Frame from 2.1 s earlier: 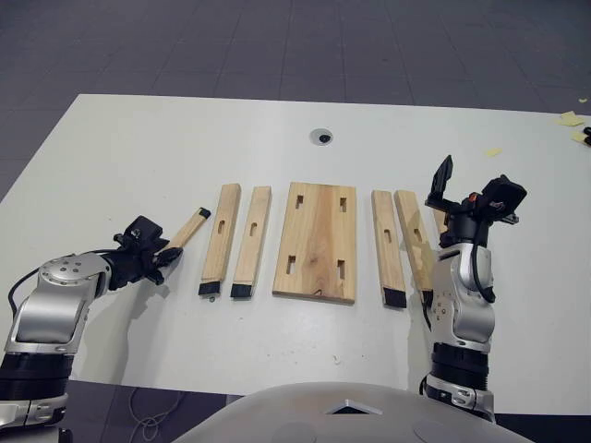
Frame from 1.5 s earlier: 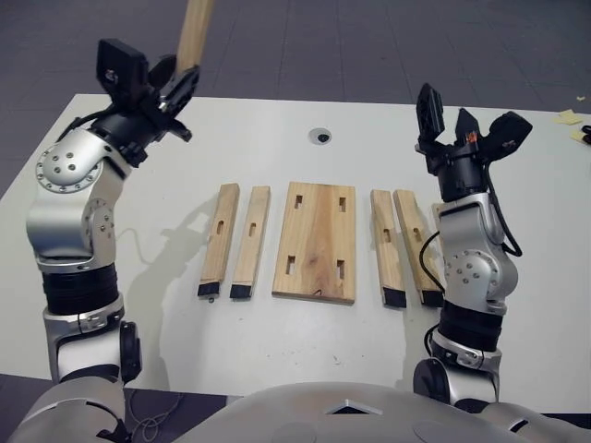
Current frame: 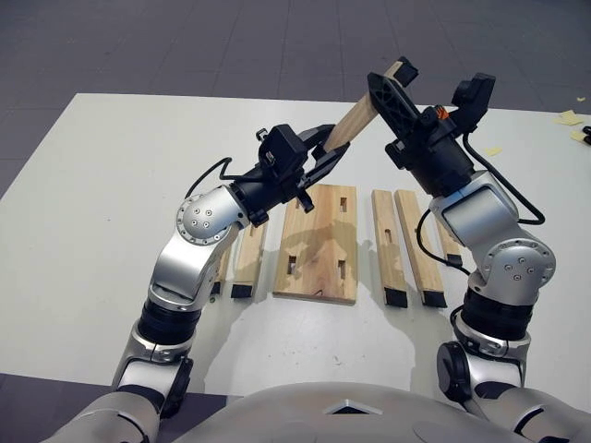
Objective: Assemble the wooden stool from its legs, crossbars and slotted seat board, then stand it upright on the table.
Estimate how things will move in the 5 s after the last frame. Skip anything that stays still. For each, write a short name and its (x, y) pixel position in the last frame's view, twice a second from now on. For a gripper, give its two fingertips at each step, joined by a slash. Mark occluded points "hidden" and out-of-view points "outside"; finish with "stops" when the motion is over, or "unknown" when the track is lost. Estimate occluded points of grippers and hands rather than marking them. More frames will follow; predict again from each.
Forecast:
short wooden crossbar with black ends: (363, 112) (383, 148) (402, 184) (417, 212) (413, 205) (417, 211) (424, 212) (421, 208) (414, 208) stops
slotted wooden leg with black tip: (388, 247) (388, 248) (389, 249) (391, 249) (396, 241) (402, 244) (406, 243) stops
left gripper: (334, 126)/(349, 143) (282, 114)/(311, 124) (230, 103)/(273, 105) (191, 95)/(245, 93) (203, 100)/(258, 104) (206, 105)/(261, 112) (209, 107)/(264, 115) (213, 108)/(267, 117) (220, 110)/(272, 121) stops
right gripper: (369, 75)/(389, 78) (388, 117)/(406, 120) (408, 158)/(422, 161) (421, 191)/(434, 192) (414, 184)/(427, 184) (416, 190)/(430, 189) (423, 189)/(437, 188) (422, 155)/(445, 154) (418, 76)/(463, 72) (380, 107)/(435, 96) (374, 139)/(423, 128)

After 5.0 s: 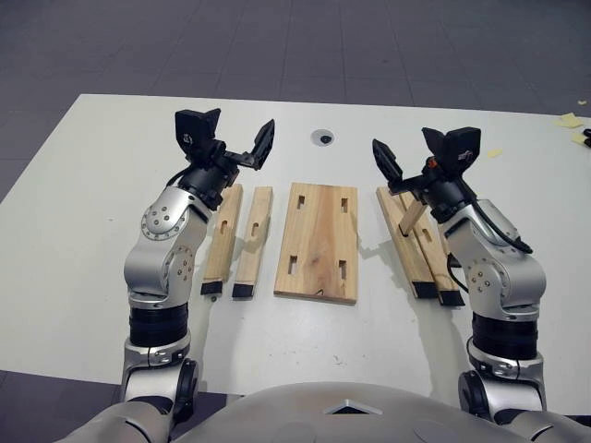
short wooden crossbar with black ends: (416, 209) (416, 212) (428, 220) (416, 223) stops
left gripper: (220, 109)/(273, 119) (225, 109)/(278, 120) (227, 111)/(281, 121) (231, 113)/(283, 123) (232, 114)/(284, 124) (232, 114)/(284, 125) (232, 114)/(283, 124) (231, 114)/(283, 124) (230, 113)/(282, 123) (230, 113)/(282, 124) (231, 119)/(284, 129)
right gripper: (374, 139)/(423, 128) (373, 144)/(415, 140) (379, 169)/(420, 163) (399, 97)/(442, 96) (405, 110)/(450, 107) (394, 142)/(439, 136) (398, 120)/(443, 114) (396, 129)/(440, 121) (394, 138)/(438, 128) (397, 140)/(438, 131) (415, 132)/(444, 129)

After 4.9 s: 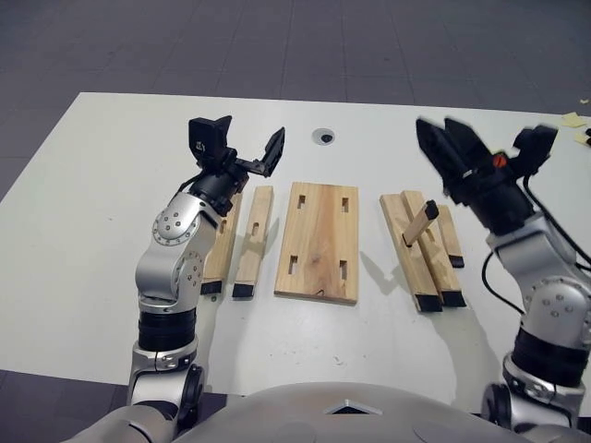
short wooden crossbar with black ends: (419, 223) (422, 223) (425, 222) (402, 234) (363, 255) (368, 247) (354, 179) (348, 104) (293, 159) (290, 169) (283, 141)
slotted wooden leg with black tip: (409, 252) (408, 252) (408, 251) (404, 249) (399, 246) (404, 246) (388, 177) (354, 108) (303, 133) (302, 136) (282, 118)
slotted wooden leg with black tip: (430, 246) (431, 246) (432, 246) (437, 243) (444, 238) stops
left gripper: (231, 116)/(284, 127) (231, 128)/(284, 137) (232, 139)/(284, 147) (232, 146)/(284, 153) (233, 149)/(284, 156) (229, 147)/(281, 154) (198, 80)/(250, 84) (274, 52)/(280, 32) (314, 67)/(322, 53) (311, 71)/(319, 62) (276, 54)/(288, 48)
right gripper: (417, 119)/(446, 118) (408, 185)/(437, 174) (398, 251)/(428, 230) (394, 275)/(423, 252) (394, 272)/(419, 252) (399, 266)/(423, 253) (381, 201)/(404, 199) (346, 154)/(362, 159) (306, 185)/(327, 181) (306, 189)/(326, 184) (322, 199)/(347, 192)

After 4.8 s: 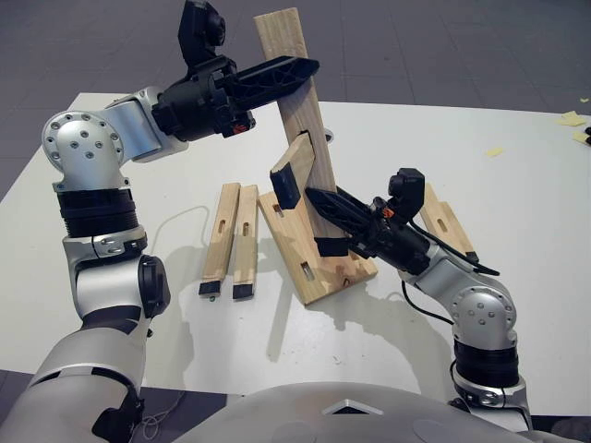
short wooden crossbar with black ends: (292, 170) (269, 98) (255, 59) (262, 83) (269, 104) (275, 118) (292, 134) (305, 156) (303, 153) stops
slotted wooden leg with black tip: (303, 136) (251, 91) (216, 64) (217, 72) (219, 81) (226, 95) (244, 111) (261, 144) (263, 151) stops
slotted wooden seat board: (316, 240) (316, 240) (312, 241) (300, 244) (294, 243) (313, 227) (331, 215) (340, 209) stops
slotted wooden leg with black tip: (220, 239) (220, 239) (218, 238) (213, 236) stops
slotted wooden leg with black tip: (246, 242) (246, 242) (243, 241) (237, 240) (232, 239) stops
left gripper: (310, 71)/(319, 64) (225, 28)/(240, 25) (171, 4)/(191, 3) (181, 16)/(203, 12) (191, 28)/(214, 22) (202, 45)/(226, 39) (221, 65)/(246, 59) (236, 103)/(260, 98) (234, 114)/(256, 107) stops
right gripper: (306, 189)/(326, 184) (347, 212)/(378, 204) (359, 232)/(395, 217) (315, 245)/(344, 219) (281, 251)/(306, 216) (295, 229)/(327, 200) (330, 195)/(370, 176) (369, 164)/(417, 155) (368, 166)/(417, 160) (364, 170)/(412, 163) (365, 170)/(412, 163)

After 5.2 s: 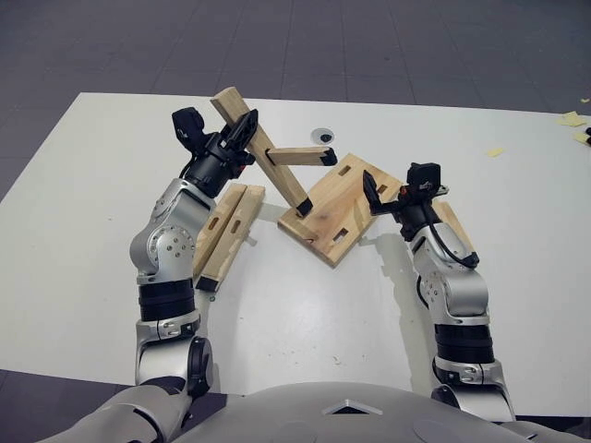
short wooden crossbar with black ends: (301, 157) (298, 158) (305, 160) (307, 173) (309, 173) (306, 165) (305, 160) (309, 170) (312, 178) (314, 180) (316, 189)
slotted wooden leg with black tip: (263, 153) (261, 154) (267, 150) (269, 147) (271, 147) (267, 143) (266, 140) (271, 146) (273, 150) (274, 155) (274, 164)
left gripper: (235, 115)/(257, 111) (233, 116)/(255, 112) (243, 111)/(265, 107) (253, 109)/(274, 110) (257, 109)/(278, 110) (251, 104)/(272, 103) (249, 100)/(271, 99) (257, 107)/(278, 108) (261, 115)/(282, 117) (260, 120)/(282, 122) (260, 133)/(282, 135)

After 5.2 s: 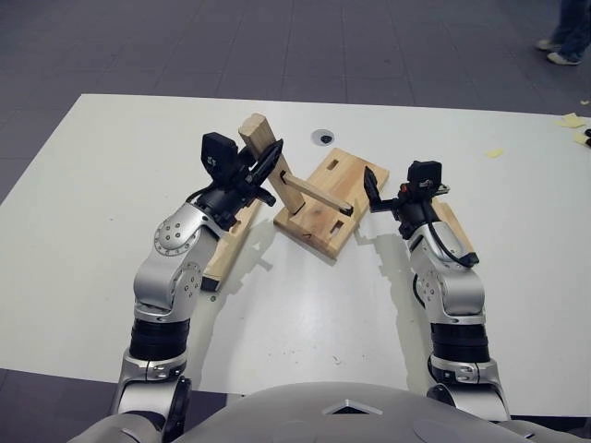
short wooden crossbar with black ends: (317, 193) (316, 192) (316, 191) (315, 191) (316, 189) (318, 187) (318, 187) (330, 184) (329, 183) (330, 179) (331, 175)
slotted wooden seat board: (331, 202) (334, 203) (335, 203) (336, 204) (334, 202) (331, 199) (330, 199) (327, 191) (327, 191) (324, 188) (321, 185)
left gripper: (260, 138)/(282, 140) (262, 140)/(285, 144) (258, 121)/(287, 126) (234, 20)/(286, 21) (255, 17)/(310, 27) (287, 38)/(340, 61) (257, 0)/(314, 0) (283, 42)/(337, 65) (256, 0)/(314, 0) (214, 18)/(271, 25) (172, 36)/(228, 49)

